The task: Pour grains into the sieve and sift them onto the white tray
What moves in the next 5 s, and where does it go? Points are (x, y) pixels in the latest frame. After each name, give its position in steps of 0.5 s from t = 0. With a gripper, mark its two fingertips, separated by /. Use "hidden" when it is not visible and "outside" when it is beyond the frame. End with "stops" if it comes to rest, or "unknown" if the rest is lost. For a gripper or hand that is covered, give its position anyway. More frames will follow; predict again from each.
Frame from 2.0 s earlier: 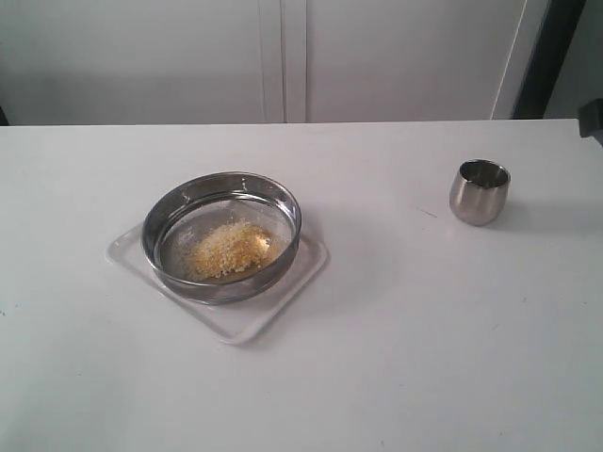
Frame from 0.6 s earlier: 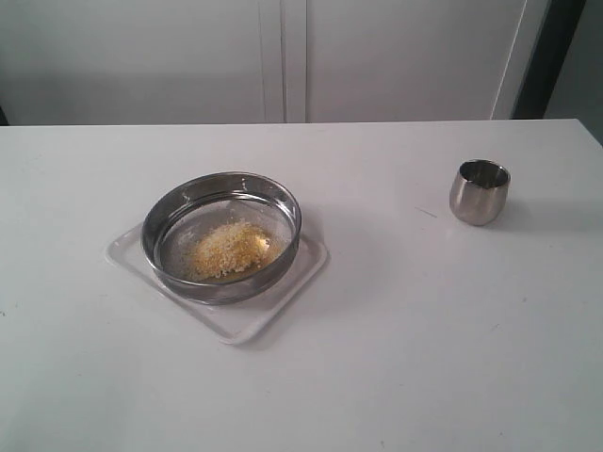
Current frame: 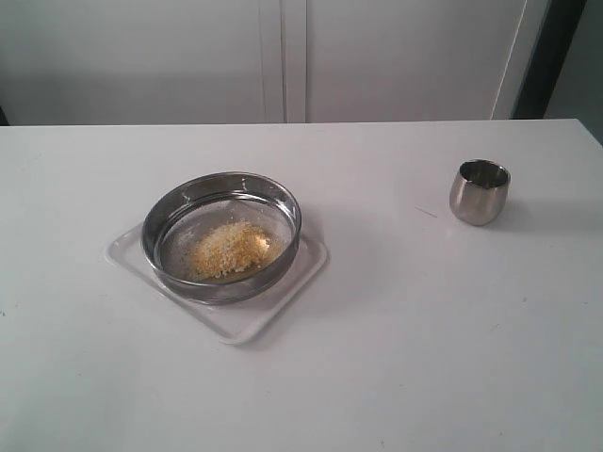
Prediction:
robot's left gripper: outside outside outside outside outside outside outside outside outside (66, 153)/(69, 154) (134, 169)/(136, 170)

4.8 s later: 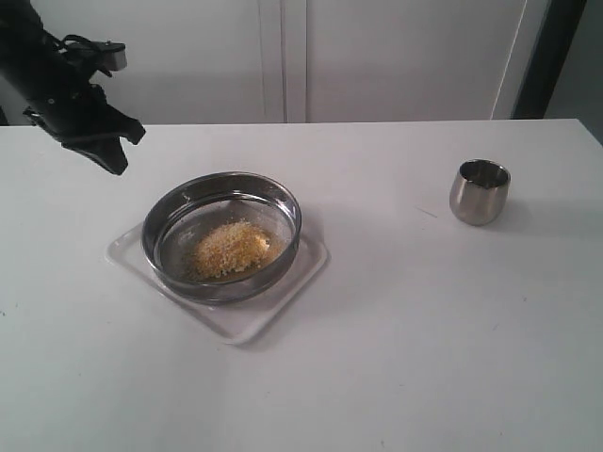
round metal sieve: (221, 237) (221, 237) (221, 237) (221, 237) (221, 237) (217, 239) (210, 241) (199, 240) (191, 231) stops
white rectangular tray: (218, 261) (218, 261) (218, 261) (218, 261) (218, 261) (215, 264) (210, 268) stops
robot's left gripper: (117, 167)/(120, 168) (151, 180)/(154, 180) (146, 170)/(172, 185) (149, 210)/(174, 224) (152, 217)/(175, 229) (163, 225)/(174, 230) (163, 223)/(171, 226) (157, 218)/(162, 220) (122, 214)/(127, 215) (130, 214)/(135, 216) (142, 207)/(147, 209)

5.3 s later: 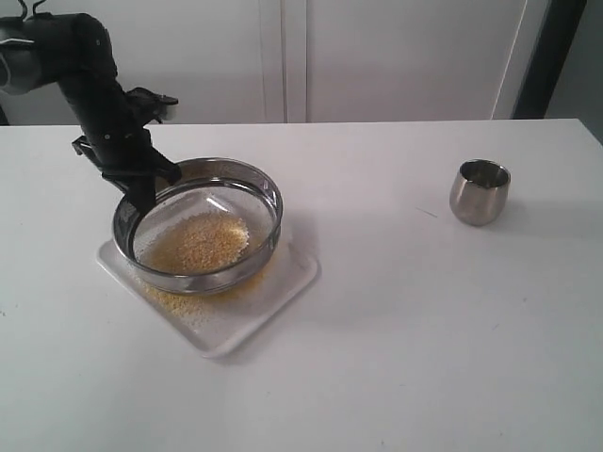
round metal sieve: (198, 226) (198, 224) (203, 216) (210, 195) (205, 201) (206, 198) (198, 202) (187, 212) (187, 215) (189, 214) (193, 209)
robot's left gripper: (142, 204)/(148, 206) (142, 201)/(148, 203) (143, 197)/(149, 199) (152, 178)/(159, 180) (145, 191)/(152, 193) (144, 181)/(151, 183) (122, 188)/(128, 189) (133, 196)/(140, 198) (148, 194)/(154, 196) (142, 197)/(148, 199) (135, 194)/(142, 196)

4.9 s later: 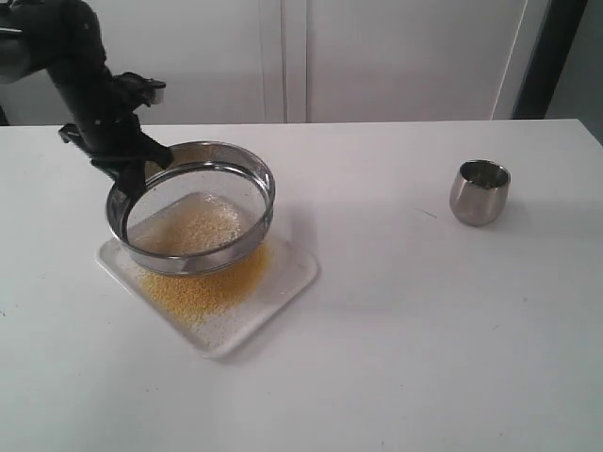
round metal sieve: (190, 208) (200, 212) (196, 213) (185, 203) (182, 196) (199, 199) (217, 208) (204, 206) (184, 201) (177, 197) (173, 192)
robot's left gripper: (135, 190)/(141, 192) (146, 193)/(152, 195) (130, 179)/(136, 181) (116, 185)/(123, 187) (115, 178)/(121, 179) (115, 173)/(122, 174) (142, 186)/(148, 187) (133, 186)/(139, 188) (115, 180)/(122, 181) (120, 172)/(126, 173) (130, 177)/(136, 179)

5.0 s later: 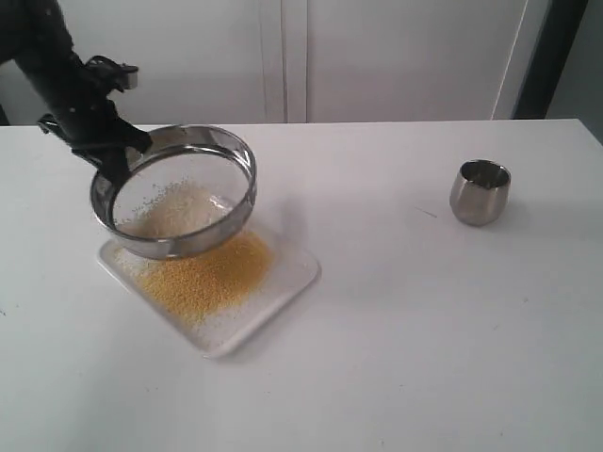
round metal sieve: (173, 192) (190, 190) (200, 190) (205, 193) (213, 198) (214, 198) (205, 199) (194, 194) (194, 195) (195, 210) (203, 219)
robot's left gripper: (130, 177)/(136, 179) (169, 184)/(175, 186) (144, 174)/(150, 176) (136, 172)/(142, 174) (149, 180)/(154, 182) (140, 178)/(145, 180) (149, 175)/(155, 177) (189, 185)/(194, 187) (187, 199)/(192, 202) (194, 208)/(200, 210) (176, 207)/(182, 209)

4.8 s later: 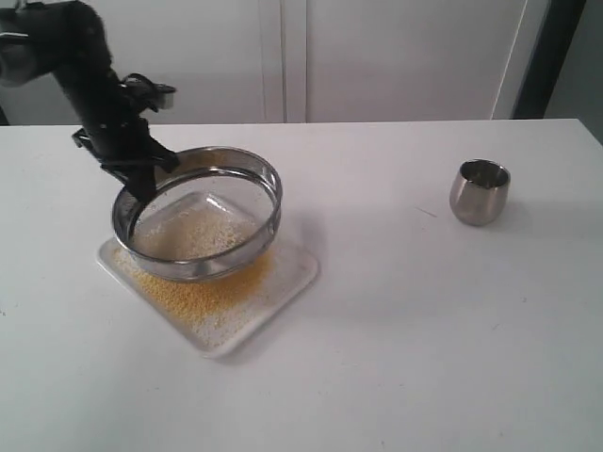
round metal sieve: (197, 214) (212, 226) (220, 233) (199, 219) (188, 210) (237, 210) (290, 223) (336, 251) (382, 280) (433, 259) (474, 293)
robot's left gripper: (153, 195)/(158, 197) (150, 202)/(155, 204) (148, 203)/(153, 205) (187, 201)/(193, 203) (153, 197)/(159, 199) (181, 182)/(187, 184) (226, 195)/(232, 197) (273, 222)/(279, 225) (315, 245)/(322, 248) (362, 237)/(369, 240) (398, 258)/(405, 261)

